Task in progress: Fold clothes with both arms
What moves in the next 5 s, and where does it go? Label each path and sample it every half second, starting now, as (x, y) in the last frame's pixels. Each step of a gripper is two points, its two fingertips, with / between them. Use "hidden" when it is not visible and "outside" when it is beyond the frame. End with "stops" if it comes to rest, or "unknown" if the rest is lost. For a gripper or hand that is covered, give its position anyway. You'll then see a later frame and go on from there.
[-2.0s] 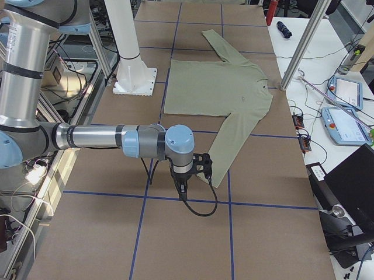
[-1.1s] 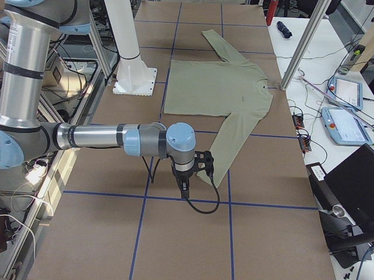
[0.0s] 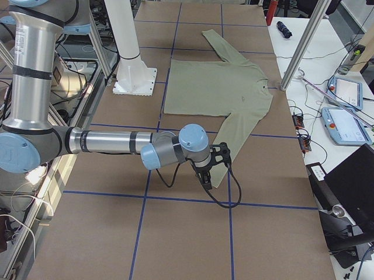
robot's right gripper: (204, 166)/(209, 185) (209, 168)/(210, 185) (214, 176)/(214, 188) (216, 177)/(217, 189) (216, 178)/(217, 189) (215, 178)/(216, 189) (215, 179)/(216, 189) (216, 181)/(216, 186) (220, 173)/(220, 174) (226, 143)/(226, 143) (234, 101)/(234, 101)

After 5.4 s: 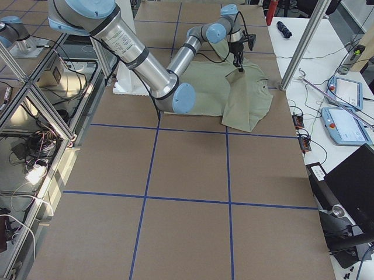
robot's left gripper: outside outside outside outside outside outside (212, 4)/(206, 8) (206, 19)/(200, 24) (207, 27)/(200, 32) (207, 30)/(202, 34) (206, 30)/(202, 34)
robot's right gripper: (241, 72)/(241, 72) (238, 58)/(238, 58) (234, 53)/(234, 54) (234, 50)/(233, 53) (239, 45)/(236, 52) (249, 55)/(248, 64) (246, 87)/(251, 99) (230, 103)/(235, 118) (228, 104)/(232, 119) stops

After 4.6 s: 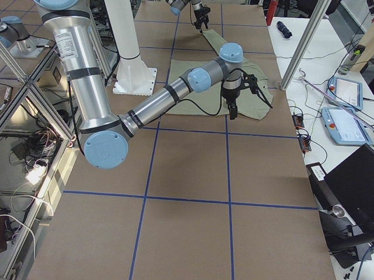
robot's left gripper: (207, 30)/(202, 34) (206, 31)/(202, 34) (206, 31)/(202, 34) (204, 33)/(203, 34) (206, 32)/(206, 32) (225, 28)/(225, 28) (243, 36)/(243, 36) (234, 64)/(234, 64) (226, 79)/(224, 80) (226, 72)/(220, 77) (229, 47)/(222, 53)
robot's right gripper: (229, 104)/(232, 119) (229, 105)/(232, 119) (229, 105)/(232, 120) (229, 105)/(232, 119) (229, 105)/(232, 119) (229, 105)/(232, 119) (229, 105)/(232, 119) (229, 105)/(232, 119) (229, 104)/(232, 119) (230, 97)/(234, 111) (232, 82)/(235, 94)

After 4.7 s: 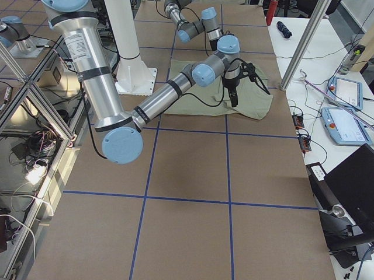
robot's left gripper: (227, 62)/(221, 67) (231, 40)/(223, 44) (232, 34)/(223, 38) stops
robot's right gripper: (230, 90)/(234, 103) (233, 77)/(235, 87) (232, 76)/(233, 83) (228, 85)/(229, 89) (227, 89)/(229, 92) (227, 91)/(228, 91) (228, 90)/(228, 90) (228, 89)/(229, 91) (227, 90)/(228, 91) (227, 91)/(227, 91) (230, 96)/(230, 96)

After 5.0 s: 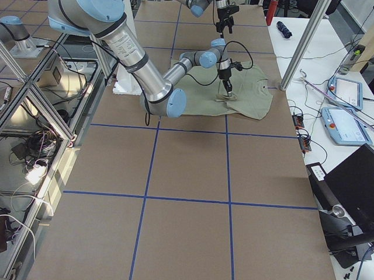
robot's left gripper: (230, 34)/(222, 39) (230, 34)/(222, 39) (230, 34)/(222, 38) (220, 36)/(215, 41) (198, 47)/(195, 50) (179, 56)/(179, 58) (173, 59)/(173, 62) stops
robot's right gripper: (230, 96)/(230, 96) (233, 105)/(233, 105) (233, 100)/(234, 102) (222, 88)/(223, 97) (194, 86)/(191, 97) (176, 88)/(172, 100) (173, 90)/(169, 102) stops

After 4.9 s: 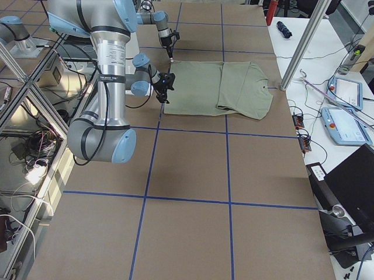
olive green long-sleeve shirt: (217, 89) (217, 89) (217, 89) (217, 88) (217, 88) (217, 88) (217, 88) (217, 88) (214, 86) (205, 81) (208, 83)
robot's left gripper: (173, 62)/(173, 63) (173, 62)/(173, 62) (174, 59)/(174, 59) (175, 56)/(175, 56) (176, 55)/(176, 55) (176, 54)/(176, 54) (176, 54)/(176, 54) (176, 54)/(176, 54) (174, 46)/(174, 47) (165, 25)/(165, 25) (179, 33)/(179, 33)
robot's right gripper: (173, 91)/(169, 103) (173, 92)/(169, 104) (172, 95)/(166, 107) (169, 103)/(163, 114) (169, 106)/(164, 116) (168, 107)/(164, 116) (167, 108)/(164, 114) (167, 110)/(166, 111) (163, 101)/(163, 102) (155, 83)/(155, 83) (173, 80)/(173, 80)

